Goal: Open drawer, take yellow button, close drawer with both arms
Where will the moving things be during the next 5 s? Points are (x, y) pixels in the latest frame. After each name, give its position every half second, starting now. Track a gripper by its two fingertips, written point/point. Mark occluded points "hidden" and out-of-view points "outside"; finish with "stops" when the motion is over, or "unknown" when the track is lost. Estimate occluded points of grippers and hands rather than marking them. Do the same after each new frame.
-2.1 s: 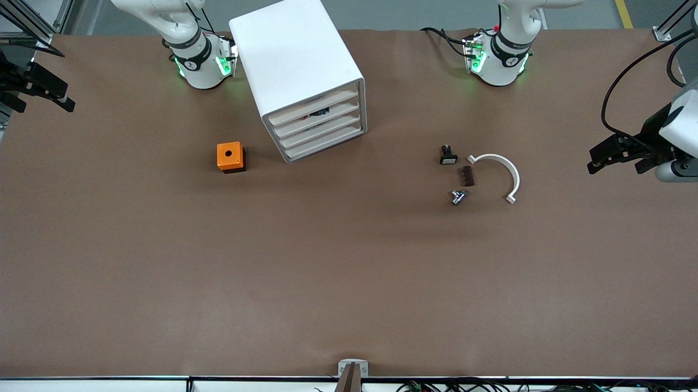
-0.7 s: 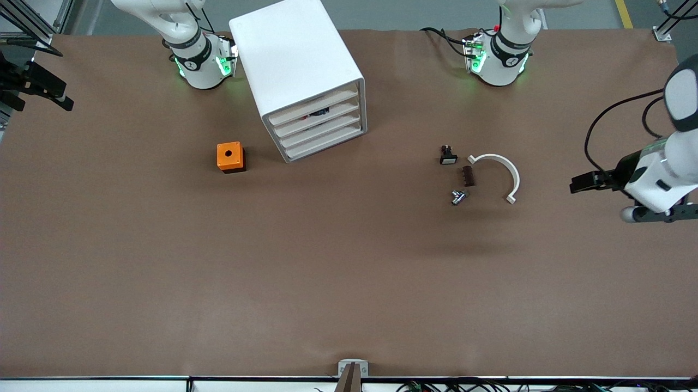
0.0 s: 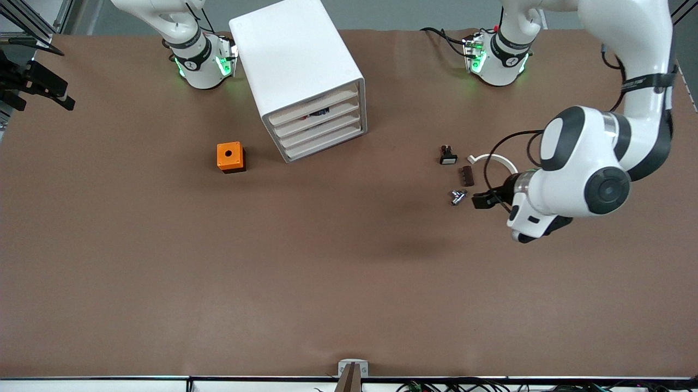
white drawer: (301, 76) (301, 76) (301, 76) (301, 76) (301, 76) (301, 76) (301, 76) (302, 80) (310, 98) (319, 116) (323, 124)
yellow push button with dark body: hidden hidden hidden hidden hidden hidden hidden hidden (316, 109) (325, 128) (329, 135)
robot's left gripper: (477, 198)/(508, 184) (423, 184)/(443, 155) (385, 155)/(394, 125) (364, 133)/(367, 108) (350, 116)/(351, 101) (340, 101)/(341, 89) (339, 89)/(339, 84) (339, 88)/(338, 86) (346, 107)/(346, 104) (357, 125)/(356, 123) (360, 135)/(360, 131)
robot's right gripper: (26, 106)/(71, 106) (33, 107)/(78, 105) (35, 106)/(81, 105) (29, 106)/(75, 105) (27, 105)/(73, 105) (24, 105)/(70, 105) (20, 105)/(66, 105) (16, 105)/(63, 105) (31, 122)/(74, 122) (59, 155)/(98, 156) (91, 150)/(124, 161)

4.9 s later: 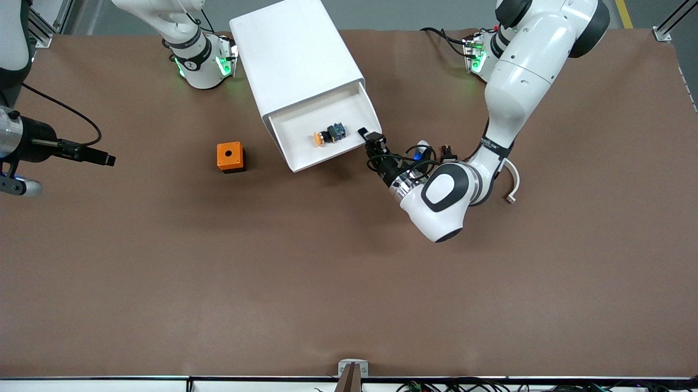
yellow push button with dark body: (329, 135) (329, 136) (329, 136) (329, 136) (329, 136) (329, 136) (329, 136) (328, 137) (282, 159) (202, 197) (161, 230)
robot's left gripper: (360, 133)/(360, 129) (360, 146)/(361, 131) (357, 166)/(373, 137) (366, 184)/(389, 157) (386, 209)/(410, 186) (392, 217)/(420, 197) (385, 217)/(413, 198) (378, 210)/(407, 192) (373, 205)/(402, 188) (360, 193)/(390, 178) (339, 172)/(369, 160)
robot's right gripper: (79, 153)/(112, 161) (152, 132)/(182, 154) (252, 109)/(275, 137) (303, 119)/(319, 147) (324, 123)/(337, 151) (325, 122)/(338, 148) (322, 125)/(333, 145) (326, 130)/(332, 142) (288, 150)/(297, 162) (199, 191)/(212, 199) (144, 232)/(158, 235)

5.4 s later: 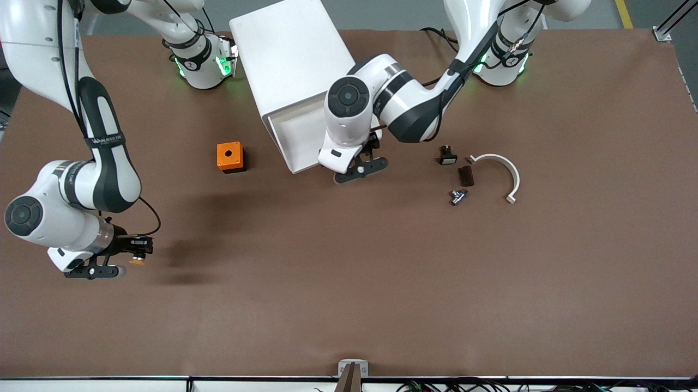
white drawer: (323, 124) (314, 104) (305, 84) (301, 76) stops
yellow push button with dark body: (138, 254) (145, 258) (151, 262) stops
robot's left gripper: (333, 163)/(363, 153) (315, 140)/(345, 131) (304, 121)/(334, 113) (302, 117)/(331, 108) (303, 121)/(332, 110) (329, 155)/(358, 141) (386, 201)/(414, 182) (437, 218)/(466, 199) (523, 195)/(558, 182) (559, 178)/(595, 170) (551, 167)/(588, 160)
robot's right gripper: (135, 250)/(148, 250) (144, 259)/(157, 258) (147, 264)/(159, 264) (136, 263)/(163, 262) (105, 222)/(138, 222) (89, 173)/(125, 173) (75, 155)/(114, 155) (58, 150)/(100, 149) (44, 132)/(89, 132) (29, 116)/(75, 116) (31, 111)/(76, 112)

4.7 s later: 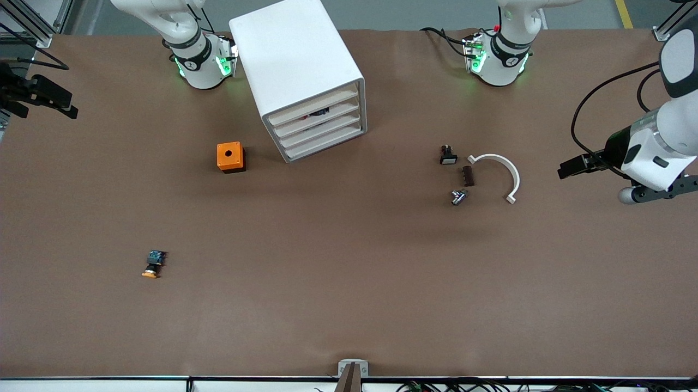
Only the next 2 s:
robot's left gripper: (560, 175)/(597, 167) (554, 166)/(590, 159) (566, 171)/(604, 165) (581, 172)/(620, 166) (587, 169)/(628, 163)

